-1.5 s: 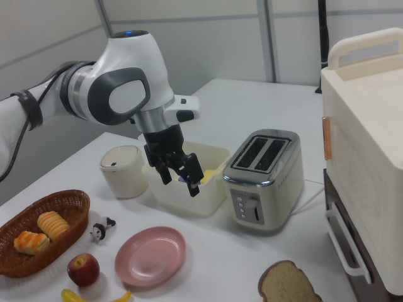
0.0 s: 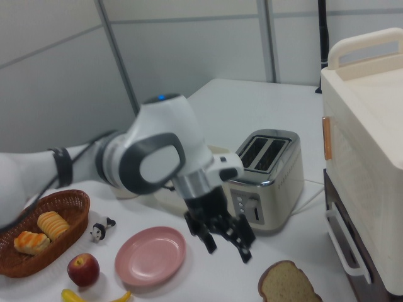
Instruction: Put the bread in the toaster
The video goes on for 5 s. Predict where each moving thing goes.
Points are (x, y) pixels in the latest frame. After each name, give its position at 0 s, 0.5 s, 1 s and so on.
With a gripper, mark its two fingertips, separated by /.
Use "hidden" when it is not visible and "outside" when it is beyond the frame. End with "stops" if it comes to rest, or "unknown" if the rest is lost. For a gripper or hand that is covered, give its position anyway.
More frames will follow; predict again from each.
slice of bread: (290, 290) (290, 290) (291, 282) (295, 252) (291, 213) (260, 142) (248, 121) (244, 125) (241, 130) stops
gripper: (247, 259)/(215, 251) (278, 292)/(252, 285) (275, 295)/(263, 291) (278, 274)/(275, 273) (268, 200)/(265, 199) (235, 134)/(233, 134) (227, 126)/(224, 126) (222, 126)/(219, 125) (222, 137)/(219, 137) (229, 144)/(226, 144) (228, 140)/(225, 140)

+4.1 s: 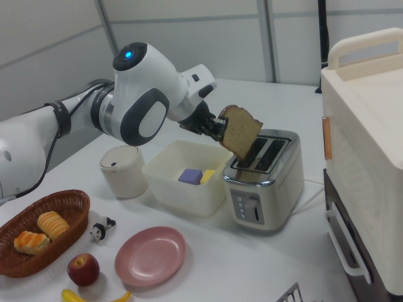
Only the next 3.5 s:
slice of bread: (240, 131) (242, 131) (243, 131) (244, 136) (244, 142) (245, 147) (247, 152) (249, 154)
gripper: (222, 138)/(220, 138) (230, 145)/(227, 145) (227, 138)/(224, 138) (227, 136)/(225, 136) (228, 143)/(226, 143) (234, 149)/(224, 150) (242, 146)/(213, 149) (212, 165)/(183, 164)

